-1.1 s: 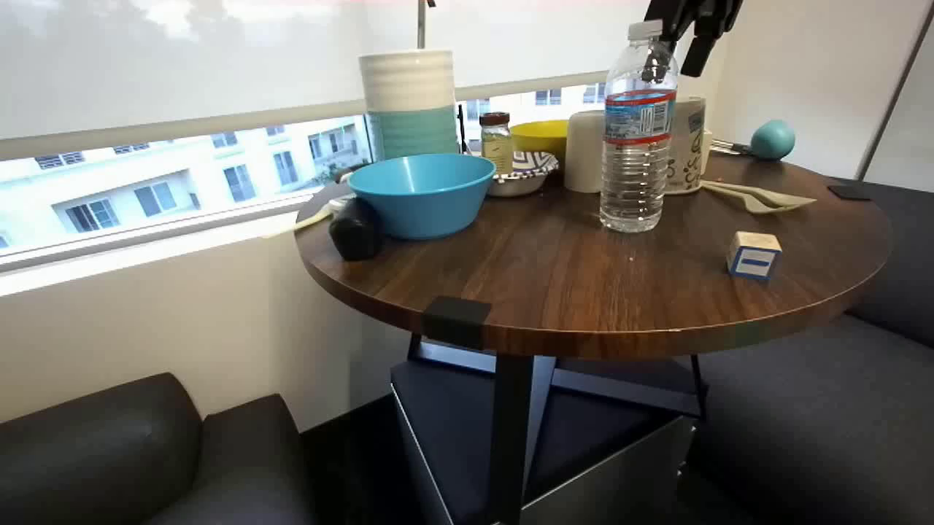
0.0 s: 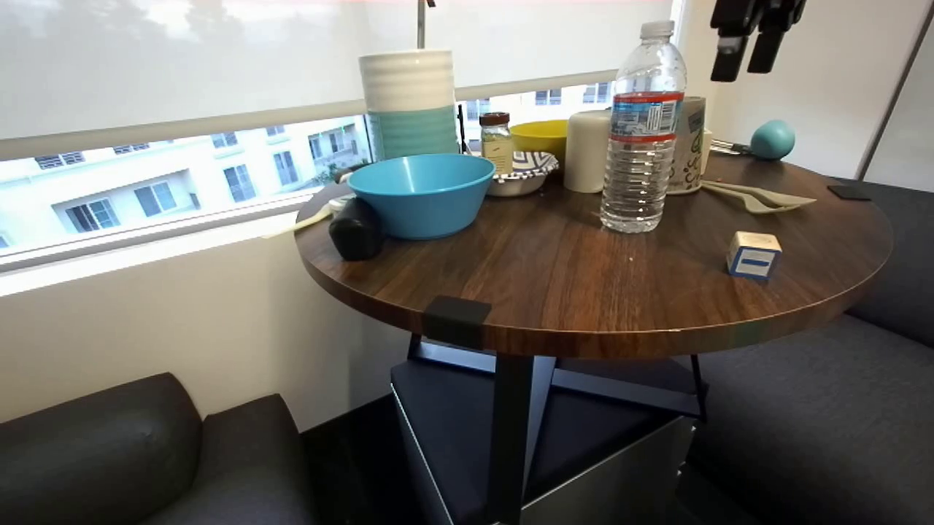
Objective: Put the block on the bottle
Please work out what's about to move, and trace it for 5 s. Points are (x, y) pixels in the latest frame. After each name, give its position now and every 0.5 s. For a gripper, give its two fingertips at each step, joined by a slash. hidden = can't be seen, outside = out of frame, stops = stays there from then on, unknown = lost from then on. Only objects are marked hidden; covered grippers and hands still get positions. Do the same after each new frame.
blue and white wooden block: (754, 257) (754, 257) (754, 257) (754, 257) (754, 257) (752, 253) (765, 200) (781, 152) hidden hidden hidden
gripper: (757, 72)/(723, 81) (760, 112)/(759, 119) (741, 186)/(757, 205) (746, 217)/(761, 240) (749, 233)/(762, 253) (738, 239)/(743, 248) (743, 209)/(748, 216) (776, 59)/(784, 61) outside outside outside

